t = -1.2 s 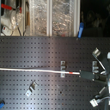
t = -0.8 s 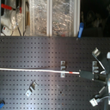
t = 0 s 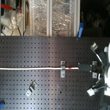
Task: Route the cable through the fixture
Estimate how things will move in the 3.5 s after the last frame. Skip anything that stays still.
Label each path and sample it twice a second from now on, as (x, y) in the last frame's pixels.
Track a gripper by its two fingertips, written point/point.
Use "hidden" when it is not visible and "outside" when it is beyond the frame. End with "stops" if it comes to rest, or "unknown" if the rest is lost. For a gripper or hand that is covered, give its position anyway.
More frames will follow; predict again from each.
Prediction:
white cable with red mark: (44, 69) (43, 68) (41, 68) (40, 68) (39, 68) (37, 68) (35, 68) (35, 68)
robot's right gripper: (97, 69)/(98, 68) (94, 69)/(95, 68) (89, 69)/(89, 68) (85, 67)/(85, 66) (82, 66)/(82, 65) (78, 67)/(78, 66) (77, 70)/(77, 69) (76, 74)/(76, 73)

